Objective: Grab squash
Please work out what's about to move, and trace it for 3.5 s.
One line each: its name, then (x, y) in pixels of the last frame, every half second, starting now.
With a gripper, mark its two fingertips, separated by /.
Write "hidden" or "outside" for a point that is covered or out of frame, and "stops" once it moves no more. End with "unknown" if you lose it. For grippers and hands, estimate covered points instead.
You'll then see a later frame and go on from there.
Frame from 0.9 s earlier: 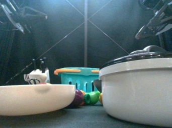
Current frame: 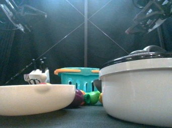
yellow toy squash: (106, 98) (106, 98) (106, 98) (106, 98) (106, 98) (106, 98) (105, 98) (103, 92)
left gripper: (46, 16)/(30, 32) (46, 18)/(30, 32) (46, 18)/(30, 33) (45, 20)/(29, 34) (43, 25)/(27, 38) (38, 41)/(22, 48) (36, 47)/(20, 52) (36, 47)/(20, 52)
right gripper: (134, 21)/(126, 33) (119, 26)/(115, 38) (114, 49)/(112, 57) (109, 70)/(111, 74) (109, 87)/(110, 86) (106, 95)/(107, 93) (104, 99)/(106, 96) (102, 93)/(104, 91)

